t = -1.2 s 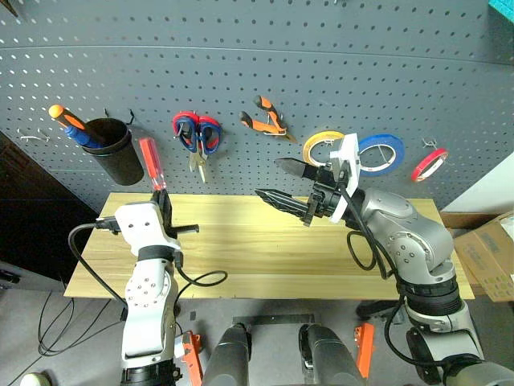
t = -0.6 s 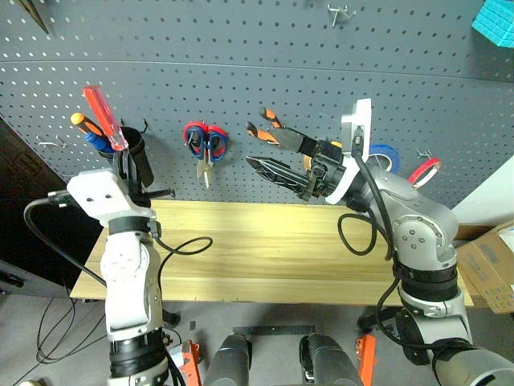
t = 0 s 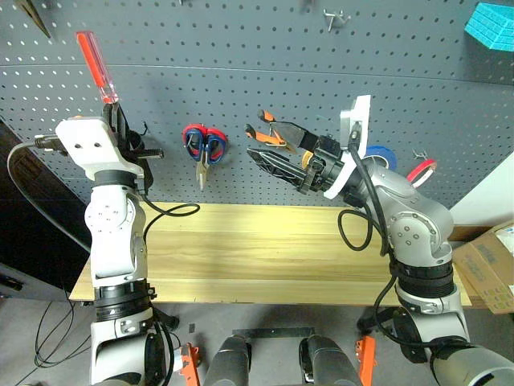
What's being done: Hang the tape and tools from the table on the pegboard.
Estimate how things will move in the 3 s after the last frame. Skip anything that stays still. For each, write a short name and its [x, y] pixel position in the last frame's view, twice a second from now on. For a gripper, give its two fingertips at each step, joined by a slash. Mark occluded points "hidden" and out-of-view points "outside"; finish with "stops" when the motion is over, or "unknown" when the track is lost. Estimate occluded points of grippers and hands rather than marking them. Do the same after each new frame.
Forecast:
red-handled screwdriver: [108, 93] [90, 72] [85, 91] [94, 108] [98, 121] [125, 135] [132, 139]
left gripper: [108, 105]/[117, 102] [89, 83]/[99, 80] [84, 100]/[93, 97] [94, 117]/[103, 115] [101, 128]/[108, 125] [93, 134]/[118, 124] [89, 134]/[118, 122]
right gripper: [269, 123]/[246, 150] [270, 123]/[247, 150] [274, 125]/[251, 152] [275, 131]/[253, 157] [276, 134]/[254, 160] stops

